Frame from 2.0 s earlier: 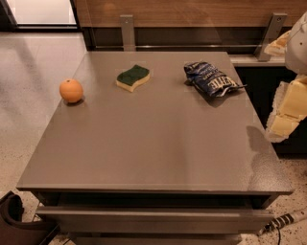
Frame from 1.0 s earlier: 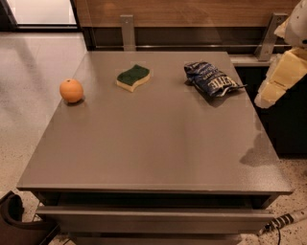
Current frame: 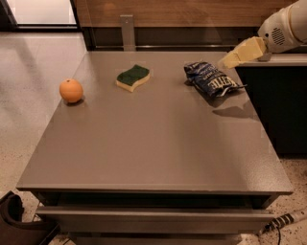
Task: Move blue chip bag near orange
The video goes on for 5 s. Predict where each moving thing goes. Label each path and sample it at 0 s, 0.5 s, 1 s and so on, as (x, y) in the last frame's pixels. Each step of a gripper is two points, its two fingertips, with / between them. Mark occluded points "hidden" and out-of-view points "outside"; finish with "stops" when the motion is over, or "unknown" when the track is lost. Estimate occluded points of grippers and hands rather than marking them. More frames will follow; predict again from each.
blue chip bag: (212, 80) (212, 80) (212, 80) (212, 78) (213, 75) (215, 72) (217, 67) stops
robot gripper: (221, 66)/(253, 40) (216, 69)/(243, 48) (211, 72)/(233, 56) (209, 76)/(228, 60) (207, 81)/(222, 65) (207, 83)/(218, 70) (213, 80)/(217, 73) stops

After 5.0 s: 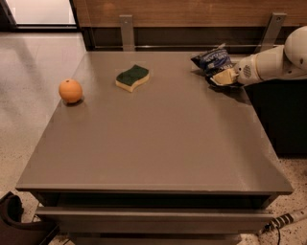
blue chip bag: (217, 67) (217, 67) (217, 67) (217, 67) (217, 67) (217, 67) (217, 67) (216, 64) (219, 58) (220, 56) (214, 59)
robot gripper: (213, 79)/(216, 73) (213, 79)/(216, 73) (213, 79)/(216, 73) (213, 79)/(216, 73) (213, 79)/(216, 73) (213, 79)/(216, 73) (213, 79)/(216, 73) (212, 76)/(216, 70) (215, 68)/(219, 62) (218, 68)/(222, 61) (214, 74)/(219, 66)

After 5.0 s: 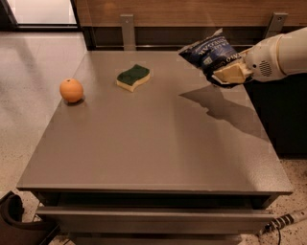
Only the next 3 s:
blue chip bag: (214, 59) (182, 71) (150, 83) (121, 85) (93, 86) (87, 83) (83, 83)
robot gripper: (214, 74)/(219, 66) (186, 87)/(190, 78) (158, 100)/(161, 90) (132, 102)/(135, 92) (106, 104)/(108, 93) (100, 100)/(102, 90) (95, 100)/(98, 90)

